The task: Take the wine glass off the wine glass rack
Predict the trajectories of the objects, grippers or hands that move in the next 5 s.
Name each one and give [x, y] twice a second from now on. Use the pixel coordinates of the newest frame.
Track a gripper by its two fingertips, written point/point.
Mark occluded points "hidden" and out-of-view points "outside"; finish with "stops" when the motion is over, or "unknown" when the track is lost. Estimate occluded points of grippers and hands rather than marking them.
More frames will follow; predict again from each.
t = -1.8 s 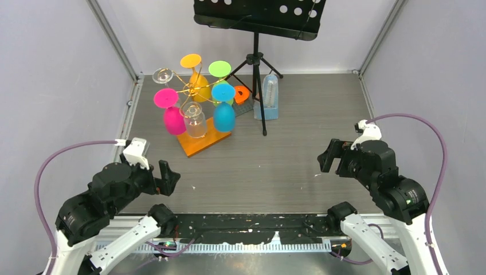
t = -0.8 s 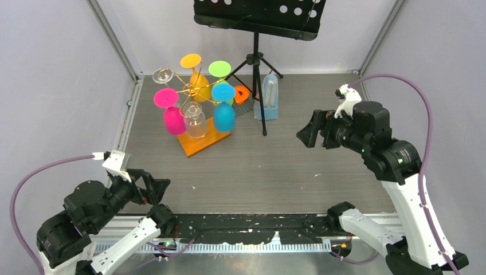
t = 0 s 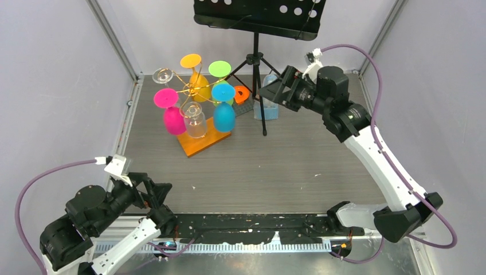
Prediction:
blue wine glass: [224, 109] [224, 109] [224, 109] [223, 108] [224, 107] [226, 107] [224, 109] [218, 107] [216, 103] [218, 101] [223, 100]
robot's left gripper: [148, 174]/[172, 183] [146, 177]/[167, 187] [142, 179]/[163, 188] [141, 180]/[162, 189] [140, 180]/[162, 190] [137, 181]/[159, 190] [136, 182]/[158, 190] [135, 182]/[157, 191] stops
robot's right gripper: [259, 92]/[273, 99] [238, 83]/[247, 92] [229, 87]/[234, 93] [231, 91]/[232, 93] [231, 90]/[231, 91] [231, 90]/[232, 90] [229, 94]/[229, 94] [222, 92]/[222, 92] [217, 88]/[217, 88] [219, 83]/[219, 84] [227, 81]/[227, 81]

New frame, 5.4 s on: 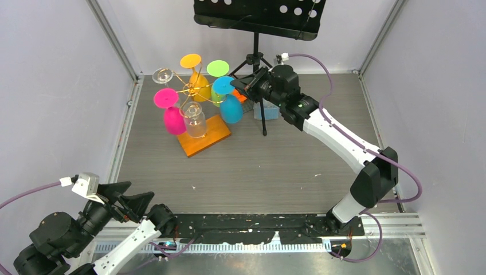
blue wine glass: [229, 100] [237, 102] [254, 112] [263, 125] [265, 139] [257, 147] [241, 152] [222, 155] [208, 154] stops
robot's left gripper: [132, 182]/[153, 191] [132, 183]/[154, 191] [145, 181]/[166, 190] [171, 176]/[188, 188] [192, 174]/[204, 185] [201, 172]/[209, 179] [203, 175]/[210, 180] [204, 176]/[210, 181] [206, 176]/[213, 181] [213, 173]/[217, 176] [216, 174]/[217, 174]
robot's right gripper: [233, 83]/[233, 83] [243, 85]/[243, 86] [264, 97]/[264, 97] [271, 118]/[271, 118] [272, 135]/[272, 135] [263, 160]/[263, 160] [249, 172]/[249, 172] [230, 183]/[230, 183] [217, 189]/[217, 188] [214, 189]/[214, 188] [212, 187]/[212, 187]

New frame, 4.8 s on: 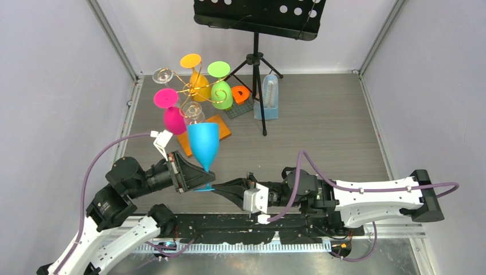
blue wine glass: [204, 153] [207, 153] [210, 166] [214, 179] [212, 189] [210, 197] [208, 199] [218, 195] [246, 177] [283, 153] [328, 144]
robot's left gripper: [215, 174]/[216, 175] [217, 174]/[217, 174] [218, 183]/[218, 183] [211, 200]/[211, 200] [206, 210]/[206, 211] [204, 217]/[204, 218] [204, 217]/[204, 218] [205, 198]/[207, 220] [196, 178]/[208, 197] [189, 175]/[203, 192] [186, 178]/[200, 196]
robot's right gripper: [212, 187]/[212, 187] [220, 192]/[221, 178] [235, 176]/[242, 151] [236, 176]/[239, 152] [235, 197]/[232, 175] [228, 201]/[224, 188] [223, 200]/[223, 200] [227, 202]/[227, 202] [253, 186]/[253, 185] [288, 151]/[288, 151] [325, 135]/[325, 135]

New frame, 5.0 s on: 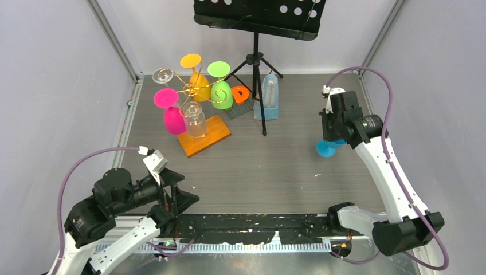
blue wine glass: [333, 143] [351, 144] [354, 143] [356, 142] stops
robot's left gripper: [186, 178]/[200, 196] [186, 182]/[199, 201] [186, 182]/[198, 201] [185, 183]/[198, 202] [185, 184]/[198, 202] [184, 185]/[197, 203] [178, 184]/[192, 202] [173, 183]/[189, 197] [160, 179]/[178, 188] [156, 179]/[175, 187] [150, 180]/[169, 187]
robot's right gripper: [327, 135]/[327, 135] [346, 132]/[346, 132] [354, 129]/[355, 130] [354, 130]/[354, 130] [353, 129]/[355, 130] [351, 120]/[361, 123] [346, 101]/[359, 104] [311, 97]/[326, 98] [276, 97]/[288, 99] [250, 96]/[258, 101] [232, 96]/[240, 103]

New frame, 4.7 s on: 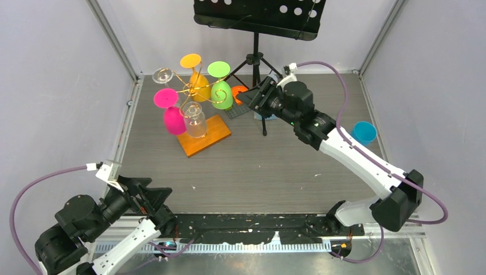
gold wire rack with wooden base: [199, 114] [199, 114] [199, 114] [200, 114] [200, 115] [201, 115] [208, 118] [218, 121] [230, 125] [243, 131] [250, 135]
pink wine glass: [171, 112] [171, 112] [171, 112] [171, 112] [171, 113] [172, 113] [179, 116] [188, 120] [200, 125] [213, 130] [221, 134]
green wine glass: [220, 85] [220, 85] [221, 85] [223, 86] [224, 87] [225, 89] [232, 91] [242, 94] [256, 100] [269, 106] [278, 111]
orange wine glass: [196, 78] [196, 78] [196, 78] [197, 79] [199, 80] [200, 80] [207, 83] [217, 86] [231, 90] [245, 95] [253, 99]
clear wine glass: [194, 120] [194, 120] [194, 120] [194, 121] [194, 121] [193, 122] [200, 126] [210, 131] [223, 136] [236, 143] [245, 148]
clear wine glass: [167, 84] [167, 84] [167, 84] [168, 84] [169, 84] [170, 84] [177, 86] [186, 90] [200, 94] [214, 98] [222, 101]
robot's right gripper: [238, 96]/[246, 102] [228, 95]/[235, 102] [221, 93]/[227, 99] [219, 97]/[221, 99] [218, 97]/[220, 98] [220, 100]/[221, 101] [226, 102]/[228, 104] [237, 108]/[238, 109] [256, 113]/[257, 115] [268, 121]/[270, 122] [278, 128]/[280, 129]

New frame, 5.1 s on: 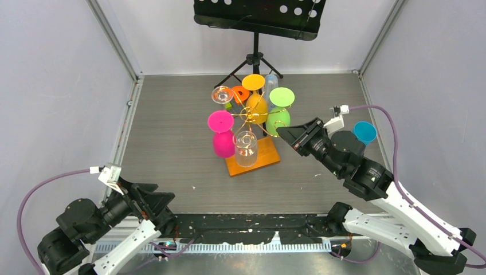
robot's left gripper: [158, 185]/[174, 192] [160, 185]/[175, 192] [160, 185]/[175, 192] [159, 185]/[175, 192] [155, 183]/[171, 190] [157, 176]/[175, 182] [169, 157]/[188, 162] [186, 144]/[204, 147] [199, 129]/[215, 128] [211, 120]/[223, 118] [213, 114]/[224, 112]
robot's right gripper: [280, 129]/[281, 130] [284, 131]/[286, 132] [285, 130]/[288, 133] [291, 126]/[297, 131] [300, 131]/[311, 132] [310, 144]/[327, 142] [308, 151]/[326, 148] [307, 153]/[325, 150] [311, 155]/[328, 152] [314, 157]/[332, 154] [315, 158]/[333, 155]

